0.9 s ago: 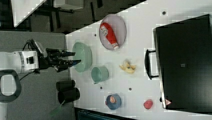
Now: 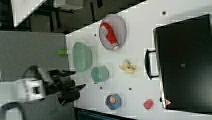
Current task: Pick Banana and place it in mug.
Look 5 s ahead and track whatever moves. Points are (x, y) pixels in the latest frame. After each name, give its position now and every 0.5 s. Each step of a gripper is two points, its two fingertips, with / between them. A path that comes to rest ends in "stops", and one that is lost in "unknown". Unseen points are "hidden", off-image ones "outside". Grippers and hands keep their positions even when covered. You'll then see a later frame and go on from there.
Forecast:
peeled yellow toy banana: (128, 67) (128, 67) (128, 67) (128, 67) (126, 70) (125, 72) (105, 70) (92, 77) (89, 81) (92, 78) (96, 76)
black robot gripper: (76, 72)/(86, 85) (93, 71)/(103, 80) (110, 70)/(119, 75) (127, 68)/(136, 69) (126, 71)/(133, 72) (123, 74)/(128, 75) (104, 73)/(108, 73) (90, 78)/(94, 79) (87, 82)/(91, 83) (91, 80)/(94, 82) (94, 78)/(98, 80)

